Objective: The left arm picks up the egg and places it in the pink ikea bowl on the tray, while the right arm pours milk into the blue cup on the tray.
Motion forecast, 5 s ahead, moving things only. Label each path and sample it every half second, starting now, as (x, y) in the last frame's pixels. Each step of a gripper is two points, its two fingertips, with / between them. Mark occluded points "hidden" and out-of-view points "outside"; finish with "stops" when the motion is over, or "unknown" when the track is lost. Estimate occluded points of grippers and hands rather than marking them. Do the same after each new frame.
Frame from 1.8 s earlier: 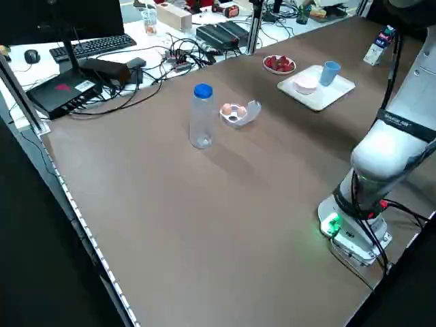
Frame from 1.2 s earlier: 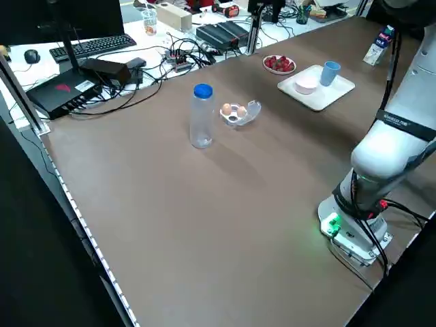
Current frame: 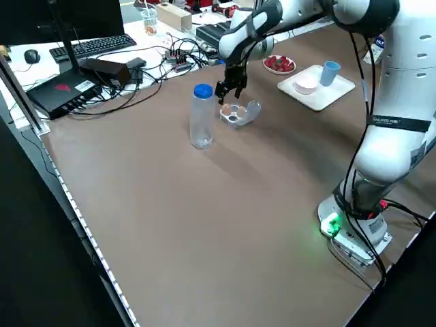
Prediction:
brown egg: (227, 109) (227, 109) (228, 109) (228, 109) (228, 108) (228, 102) (229, 96) (240, 89) (272, 81) (305, 73) (312, 74)
left gripper: (221, 103)/(237, 97) (221, 110)/(236, 104) (222, 112)/(234, 108) (223, 112)/(233, 108) (223, 111)/(233, 107) (223, 105)/(233, 102) (223, 100)/(233, 96) (235, 93)/(244, 90) (269, 84)/(276, 81) (303, 75)/(307, 72) (311, 76)/(314, 72)

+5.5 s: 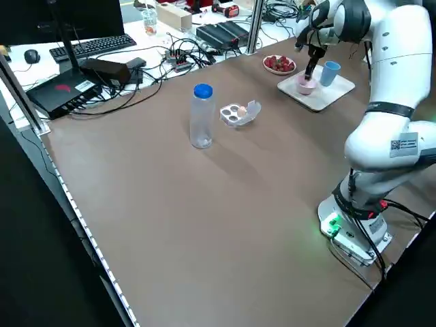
blue and white milk carton: (379, 46) (379, 46) (379, 46) (378, 46) (377, 41) (375, 33) (373, 26) (368, 24) (362, 21) (358, 21) (356, 26)
left gripper: (306, 80)/(309, 77) (303, 80)/(306, 76) (289, 60)/(298, 55) (274, 42)/(291, 41) (265, 32)/(285, 31) (258, 24)/(279, 23) (251, 16)/(274, 15) stops
right gripper: (377, 38)/(387, 44) (377, 38)/(387, 44) (376, 38)/(386, 44) (374, 40)/(385, 45) (371, 36)/(383, 41) (368, 29)/(381, 34) (366, 22)/(379, 27) (362, 20)/(373, 25) (359, 18)/(367, 24) (356, 18)/(362, 25) (355, 22)/(361, 29)

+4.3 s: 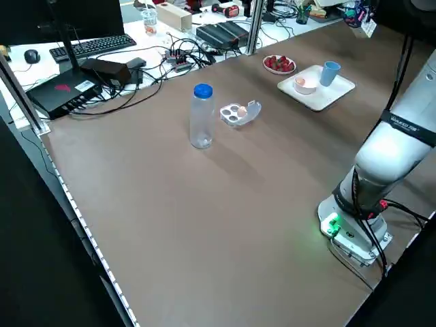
blue and white milk carton: (359, 20) (357, 25) (354, 29) (352, 34) (352, 36) (351, 38) (356, 34) (364, 24) (372, 17) (374, 26) (375, 35)
right gripper: (356, 16)/(362, 23) (356, 20)/(361, 27) (355, 24)/(360, 31) (354, 28)/(360, 35) (354, 29)/(359, 37) (354, 31)/(359, 39) (356, 27)/(363, 35) (361, 19)/(371, 25) (366, 13)/(378, 18) (369, 22)/(380, 27) (371, 30)/(382, 36)

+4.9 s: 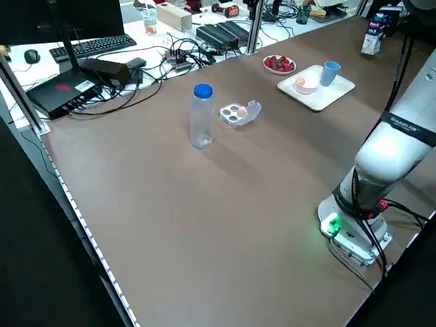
blue and white milk carton: (375, 34) (375, 37) (375, 41) stops
right gripper: (371, 30)/(382, 35) (371, 33)/(382, 39) (371, 36)/(382, 43) (371, 37)/(382, 43) (371, 37)/(382, 44) (371, 37)/(383, 45) (369, 37)/(385, 46) (370, 37)/(387, 45) (371, 36)/(388, 44) (370, 33)/(387, 39) (368, 21)/(384, 27)

